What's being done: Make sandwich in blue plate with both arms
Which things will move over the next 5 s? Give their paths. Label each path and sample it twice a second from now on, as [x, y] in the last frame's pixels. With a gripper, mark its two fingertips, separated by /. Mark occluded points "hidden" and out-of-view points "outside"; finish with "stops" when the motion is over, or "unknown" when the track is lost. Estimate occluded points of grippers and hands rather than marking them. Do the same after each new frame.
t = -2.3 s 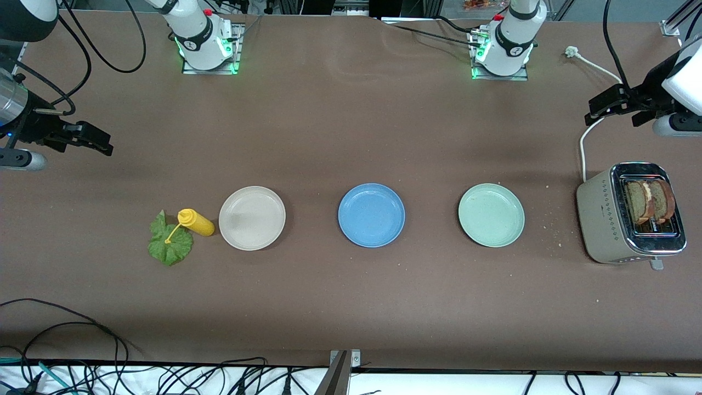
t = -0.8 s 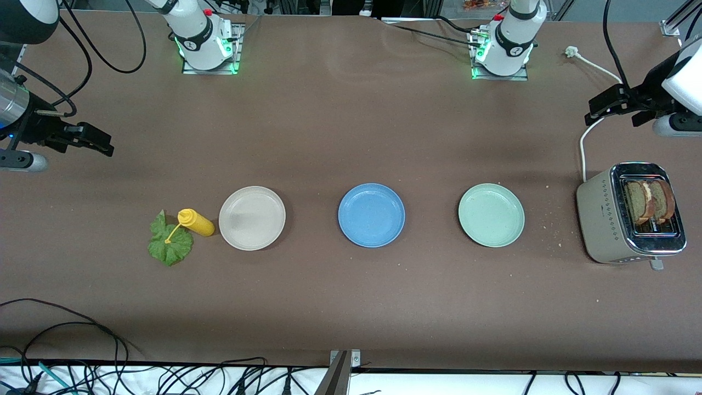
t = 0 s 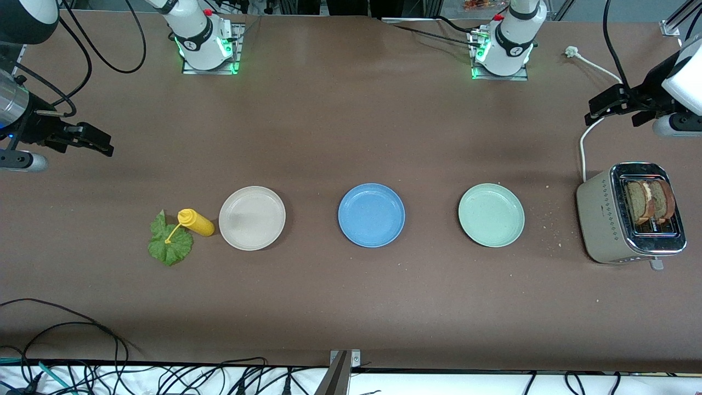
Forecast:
robot's left gripper: [588, 121]/[631, 122] [588, 120]/[631, 122] [587, 117]/[630, 118] [585, 115]/[628, 116] [586, 114]/[629, 115] [589, 116]/[632, 116] [619, 154]/[663, 150] [615, 195]/[653, 196] [612, 200]/[648, 202] [622, 195]/[659, 195] [625, 195]/[648, 195]

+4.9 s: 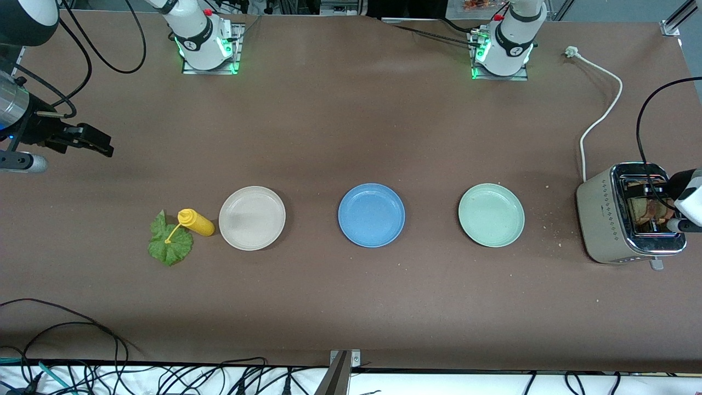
bread slice: [637, 203] [638, 204] [629, 195] [572, 175] [464, 182] [402, 203] [387, 207] [372, 212] stops
robot's left gripper: [627, 194]/[656, 194] [634, 196]/[639, 196] [645, 189]/[649, 189] [591, 160]/[595, 161] [471, 169]/[473, 170] [399, 202]/[401, 203] [368, 202]/[369, 203] [376, 207]/[385, 212] [402, 206]/[418, 218] [439, 195]/[462, 212] [494, 174]/[528, 191]

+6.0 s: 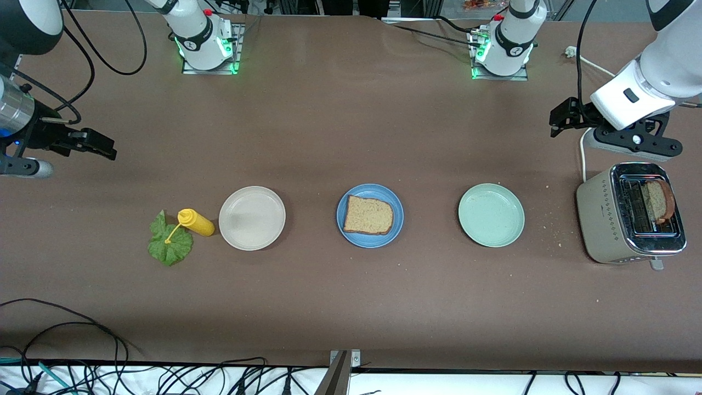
robot's right gripper: [70, 152]/[112, 156] [89, 173]/[128, 174] [97, 200]/[133, 197] [112, 224]/[145, 221] [131, 239]/[161, 236] [141, 239]/[167, 236] [149, 241]/[153, 240] [146, 234]/[147, 234] [150, 233]/[159, 232] [147, 241]/[175, 236] [149, 247]/[176, 241]

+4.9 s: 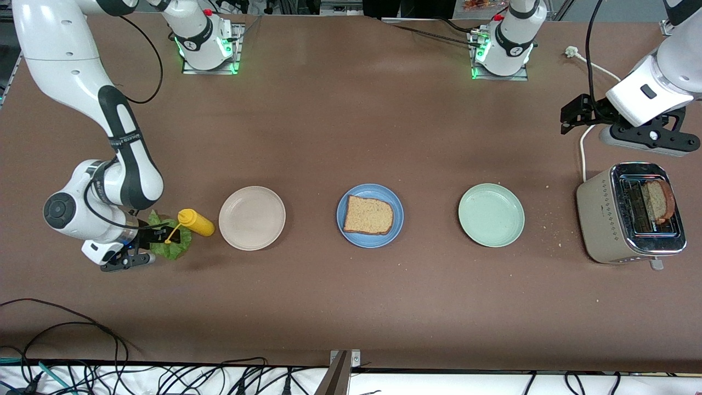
green lettuce leaf: [168, 237] [163, 231] [159, 225] [145, 207] [146, 189] [216, 184] [282, 184] [339, 185] [365, 192] [377, 201] [373, 206]
robot's right gripper: [148, 246]/[177, 240] [155, 247]/[167, 244] [152, 238]/[154, 237] [137, 219]/[139, 218] [134, 200]/[136, 199] [203, 195]/[205, 195] [271, 193]/[274, 193] [327, 191]/[329, 191] [362, 197]/[364, 198] [366, 205]/[367, 206] [362, 210]/[363, 210]

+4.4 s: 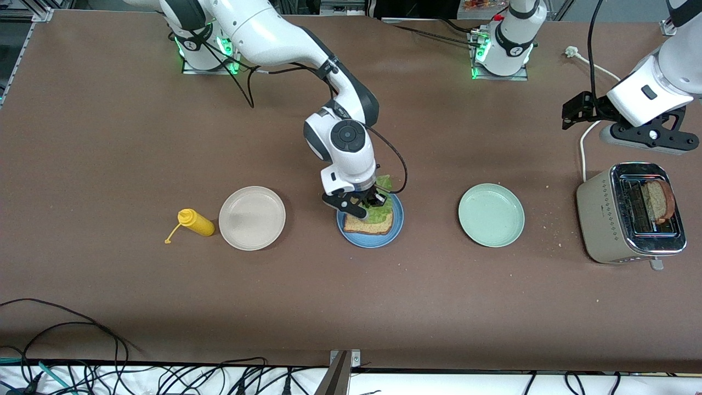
green lettuce leaf: [377, 201] [373, 205] [370, 210] [368, 214] [364, 219] stops
robot's right gripper: [366, 204]/[367, 205] [362, 209]/[364, 210] [360, 212]/[361, 213] [355, 217]/[357, 218] [349, 217]/[358, 221] [341, 213]/[368, 222] [293, 217]/[325, 224] [230, 215]/[263, 211] [167, 223]/[193, 204] [140, 227]/[159, 199] [144, 229]/[152, 198]

